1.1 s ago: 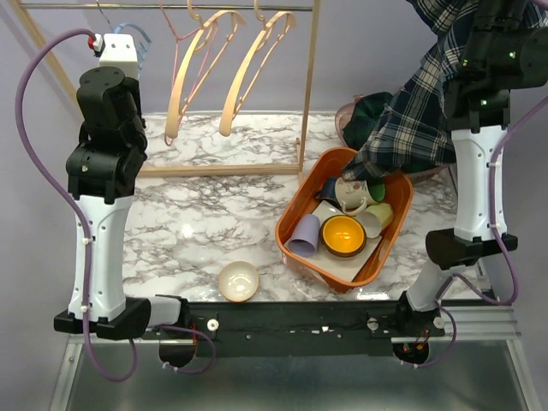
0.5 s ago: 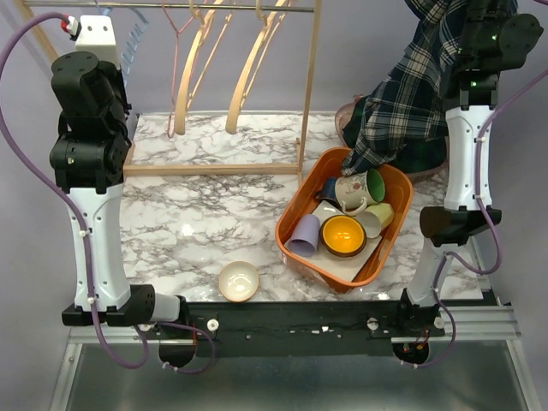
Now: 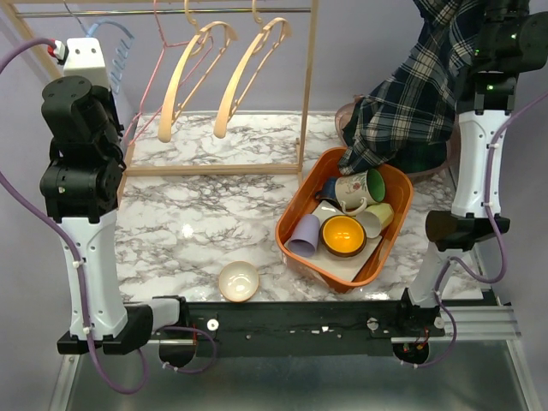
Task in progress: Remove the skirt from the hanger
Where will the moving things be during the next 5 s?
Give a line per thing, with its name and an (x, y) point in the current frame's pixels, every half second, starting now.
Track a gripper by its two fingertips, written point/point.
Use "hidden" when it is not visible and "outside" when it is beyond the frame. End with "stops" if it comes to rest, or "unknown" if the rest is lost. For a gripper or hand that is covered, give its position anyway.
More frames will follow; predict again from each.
dark plaid skirt: (421, 88) (421, 91) (421, 91) (420, 91) (418, 94) (414, 101) (396, 122) (393, 129) (394, 130) (396, 129) (392, 131)
light blue hanger: (106, 67) (128, 88) (121, 68) (115, 66) (110, 69) (114, 69) (111, 70) (109, 73) stops
robot's left gripper: (90, 102)/(91, 102) (106, 117)/(108, 117) (91, 100)/(93, 100) (105, 91)/(107, 91) (86, 94)/(129, 91) (82, 118)/(124, 106) (97, 157)/(134, 142) (92, 155)/(131, 139) (101, 157)/(139, 143) (104, 164)/(142, 150) (105, 165)/(143, 152)
robot's right gripper: outside outside outside outside outside outside (401, 85)/(401, 85) (395, 137)/(400, 140) (396, 127)/(416, 138) (408, 90)/(431, 101) (406, 121)/(409, 122)

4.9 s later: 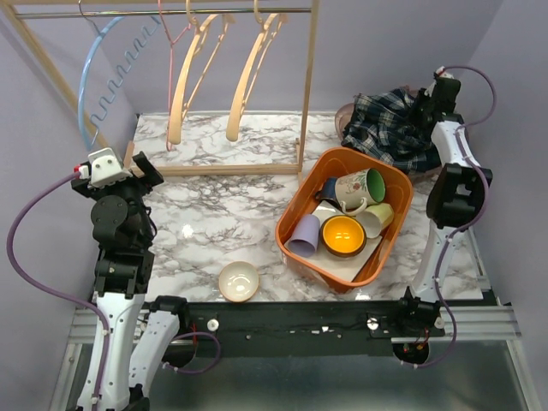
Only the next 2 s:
robot's left gripper: (104, 165)/(142, 152) (107, 159)/(146, 147) (134, 131)/(176, 135) (222, 156)/(246, 177) unknown
robot's right gripper: (405, 115)/(409, 116) (400, 128)/(413, 134) (403, 120)/(430, 131) (383, 176)/(407, 169) unknown

